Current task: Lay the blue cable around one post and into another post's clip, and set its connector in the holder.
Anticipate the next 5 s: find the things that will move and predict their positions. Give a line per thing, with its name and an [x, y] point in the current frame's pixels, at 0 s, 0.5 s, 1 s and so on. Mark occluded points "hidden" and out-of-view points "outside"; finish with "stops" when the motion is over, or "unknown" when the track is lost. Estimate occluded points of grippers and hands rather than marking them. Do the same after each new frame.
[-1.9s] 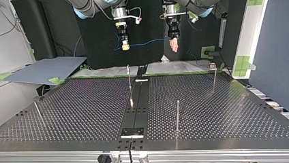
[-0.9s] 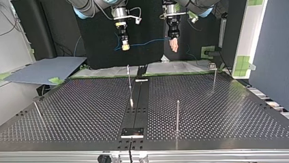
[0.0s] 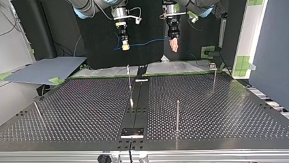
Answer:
blue cable: [158, 40] [158, 40] [158, 40] [158, 40] [157, 40] [158, 37] [158, 34] [159, 31] [157, 39] [156, 48] [158, 61]
robot's left gripper: [174, 44] [174, 44] [174, 44] [174, 44] [174, 44] [168, 38] [168, 34] [169, 35] [171, 41] [174, 54] [184, 70]
robot's right gripper: [126, 47] [126, 47] [126, 47] [125, 47] [125, 45] [125, 45] [125, 45] [125, 40] [123, 45] [120, 55] [115, 65]

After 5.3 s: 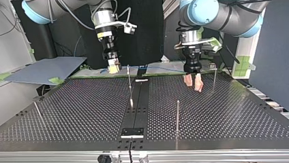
blue cable: [161, 69] [174, 80] [175, 88] [175, 97] [174, 102] [171, 105] [168, 110] [164, 115] [157, 120] [157, 118] [157, 115]
robot's left gripper: [193, 81] [213, 95] [210, 106] [207, 114] [205, 120] [199, 119] [196, 118] [192, 116] [187, 112] [186, 110] [184, 109]
robot's right gripper: [115, 69] [119, 75] [125, 79] [124, 86] [120, 93] [115, 104] [113, 113] [106, 123] [84, 135] [90, 131] [85, 124]

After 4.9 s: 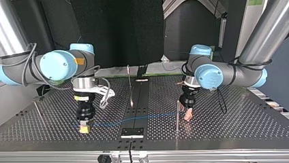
blue cable: [157, 115] [157, 114] [157, 113] [157, 111] [157, 109] [156, 104] [155, 96] [154, 92] [154, 91] stops
robot's right gripper: [87, 125] [87, 114] [92, 98] [97, 83] [99, 69] [99, 55] [99, 39] [99, 32] [98, 32] [98, 25] [98, 27]

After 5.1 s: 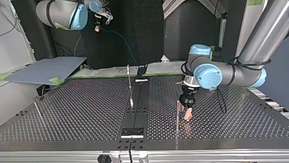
robot's left gripper: [185, 109] [184, 109] [184, 109] [183, 108] [180, 108] [184, 104] [182, 101] [183, 99] [184, 93] [183, 81] [174, 67]
robot's right gripper: [98, 28] [97, 35] [98, 41] [97, 47] [93, 55] [88, 61] [82, 68] [74, 72] [80, 67] [86, 65] [90, 67]

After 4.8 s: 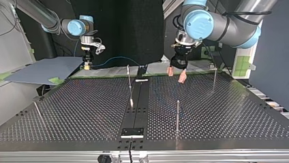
robot's left gripper: [177, 73] [170, 59] [161, 45] [148, 37] [145, 35] [145, 44] [142, 47] [138, 49] [138, 51] [150, 57] [153, 70]
robot's right gripper: [88, 66] [93, 67] [96, 68] [98, 67] [100, 66] stops

